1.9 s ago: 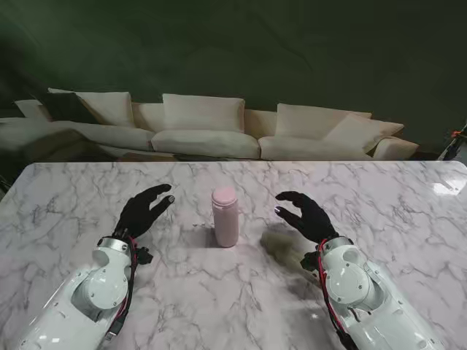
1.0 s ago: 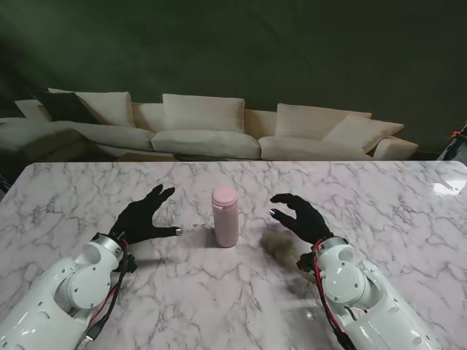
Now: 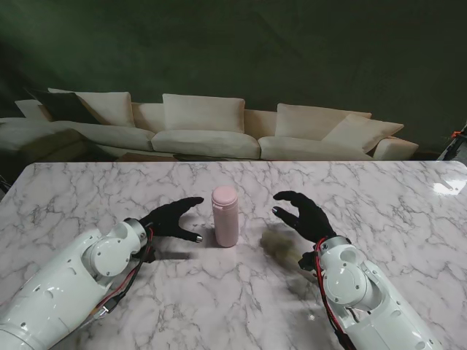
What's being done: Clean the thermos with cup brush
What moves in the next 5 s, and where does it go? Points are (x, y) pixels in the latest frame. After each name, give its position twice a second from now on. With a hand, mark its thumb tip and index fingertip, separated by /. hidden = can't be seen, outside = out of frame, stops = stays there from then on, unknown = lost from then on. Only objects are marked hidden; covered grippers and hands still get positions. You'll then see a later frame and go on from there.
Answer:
pink thermos body: (226, 222) (226, 222) (227, 222) (227, 222) (227, 221) (226, 219) (217, 214) (208, 210) (202, 222) (203, 226) (207, 224)
pink thermos lid: (225, 197) (225, 197) (226, 196) (226, 195) (226, 192) (226, 189) (223, 188) (221, 186) (222, 201) (227, 207) (235, 207)
left robot hand: (201, 239)/(203, 199) (210, 238)/(209, 197) (219, 236)/(216, 196) (226, 234)/(221, 195) (231, 230)/(223, 196) (233, 227)/(224, 195) (225, 225)/(218, 191) (217, 224)/(212, 187) (210, 239)/(210, 199) (211, 243)/(213, 202) (216, 241)/(219, 198)
right robot hand: (274, 209)/(274, 197) (273, 210)/(273, 198) (272, 211)/(272, 198) (270, 212)/(270, 199) (269, 212)/(269, 199) (268, 212)/(268, 199) (269, 211)/(269, 198) (270, 210)/(270, 198) (267, 209)/(268, 192) (254, 206)/(258, 187) (235, 201)/(242, 182)

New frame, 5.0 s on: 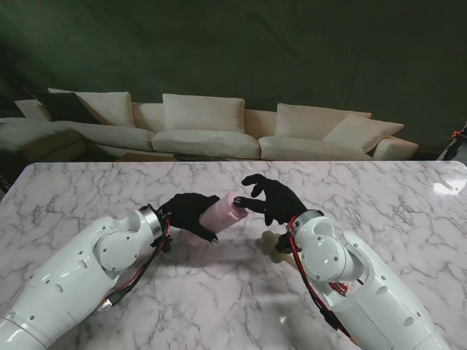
right robot hand: (235, 201)/(242, 182) (230, 208)/(231, 189) (225, 215)/(220, 196) (228, 213)/(224, 189) (233, 208)/(230, 180) (233, 209)/(230, 183) (227, 211)/(221, 196) (233, 199)/(222, 172) (232, 217)/(228, 178) (229, 217)/(220, 200) (231, 210)/(218, 183)

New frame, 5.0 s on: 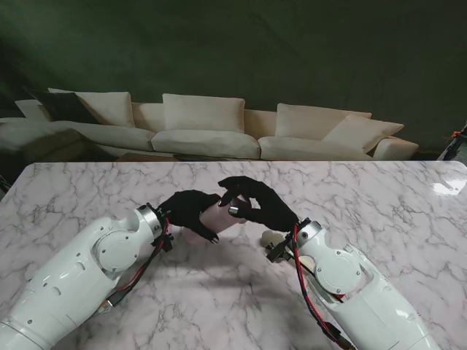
right robot hand: (231, 210)/(218, 183) (234, 201)/(235, 169) (230, 207)/(229, 186) (225, 214)/(222, 190) (228, 208)/(221, 182) (233, 208)/(231, 183) (229, 212)/(226, 191) (226, 215)/(220, 195) (229, 205)/(222, 179) (232, 216)/(227, 182) (227, 224)/(224, 185)

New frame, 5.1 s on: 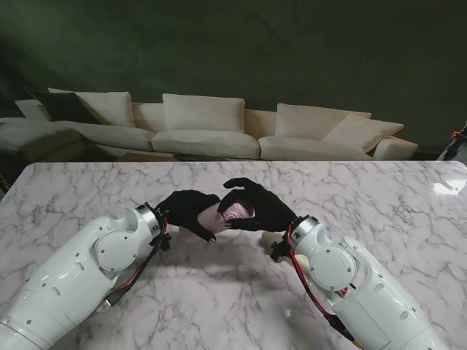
pink thermos lid: (238, 210) (236, 208) (236, 206) (236, 207) (237, 207) (248, 202) (287, 194) (318, 204) (323, 219) (322, 223) (321, 225)
right robot hand: (226, 225)/(223, 185) (225, 218)/(221, 174) (236, 219)/(230, 172) (228, 224)/(223, 188) (226, 222)/(223, 193) (237, 217)/(234, 189) (277, 209)/(275, 182) (307, 215)/(308, 195) (311, 230)/(314, 210) (310, 231)/(313, 211) (308, 229)/(311, 206)

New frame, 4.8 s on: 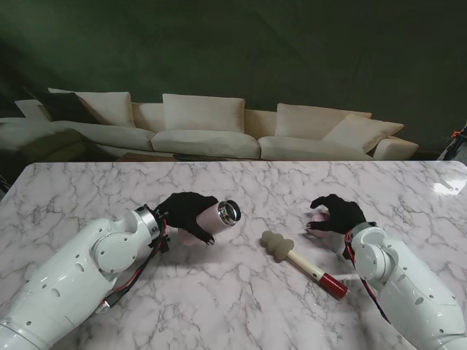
sponge cup brush with cream and red handle: (304, 264) (304, 264) (304, 264) (303, 264) (301, 264) (301, 264) (303, 259) (306, 253) (306, 236) (296, 222) (287, 219)
right robot hand: (308, 226)/(311, 206) (307, 234)/(311, 204) (301, 262)/(308, 232) (298, 279)/(305, 251) (300, 276)/(304, 255) (302, 273)/(304, 257) (302, 270)/(306, 253) (303, 264)/(309, 246) (308, 249)/(311, 230) (305, 237)/(304, 214) (299, 233)/(294, 209)

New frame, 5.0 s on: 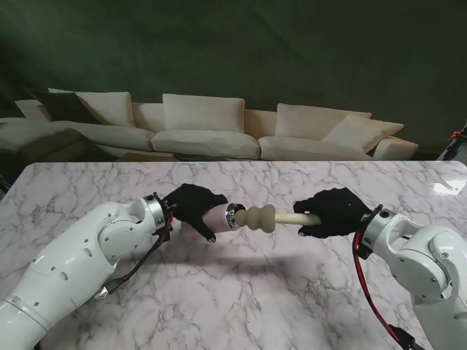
sponge cup brush with cream and red handle: (287, 219) (286, 212) (281, 217) (273, 214) (264, 214) (255, 215) (245, 216) (241, 219) stops
right robot hand: (299, 233)/(294, 209) (298, 225)/(293, 203) (296, 227)/(287, 206) (290, 222)/(280, 203) (282, 222)/(269, 204) (272, 222)/(260, 205) (264, 222)/(252, 206) (254, 226)/(246, 203) (258, 230)/(246, 202) (265, 225)/(253, 202) (262, 224)/(252, 203)

